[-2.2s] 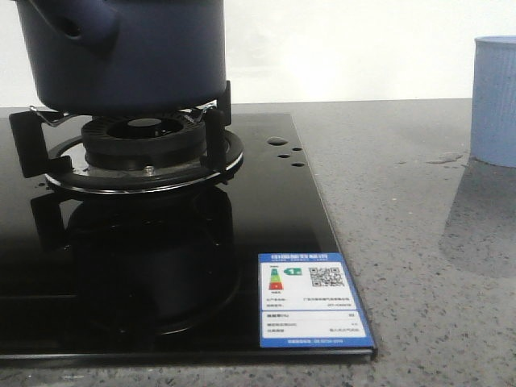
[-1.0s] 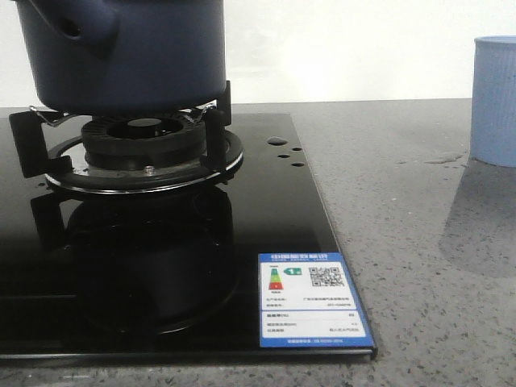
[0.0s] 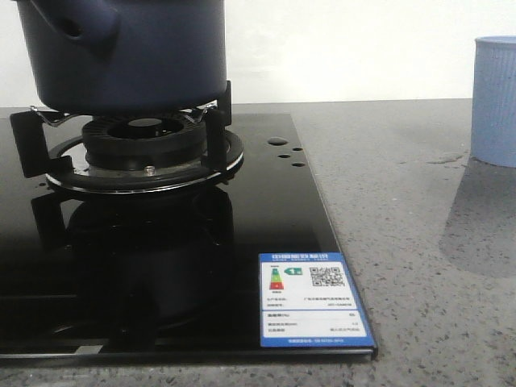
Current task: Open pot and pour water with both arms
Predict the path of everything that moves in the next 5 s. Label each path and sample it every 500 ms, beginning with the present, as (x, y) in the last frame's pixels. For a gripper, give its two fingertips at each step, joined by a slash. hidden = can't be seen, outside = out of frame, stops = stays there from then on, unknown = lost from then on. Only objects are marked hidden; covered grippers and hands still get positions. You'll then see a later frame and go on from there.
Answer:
light blue ribbed cup: (497, 102) (497, 102) (496, 101) (495, 100) (491, 64) (401, 1) hidden hidden hidden hidden hidden
right black gripper: outside (498, 107)/(514, 101) (474, 109)/(502, 99) (460, 109)/(495, 97) (453, 76)/(489, 66) outside outside outside outside outside outside

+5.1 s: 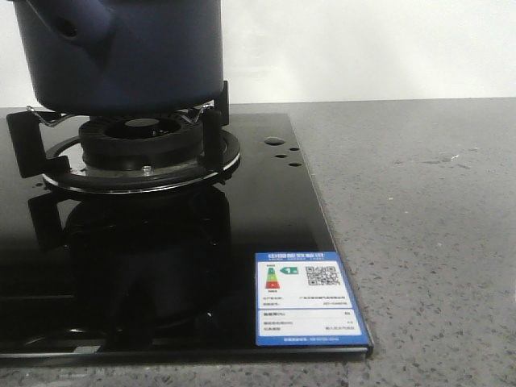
light blue ribbed cup: hidden hidden hidden hidden hidden hidden hidden (513, 73) (509, 87) (509, 97) (511, 104)
right black gripper: outside outside outside outside outside outside outside (504, 59)/(514, 55) (490, 103)/(514, 95) (492, 115)/(514, 107) (494, 123)/(514, 114)

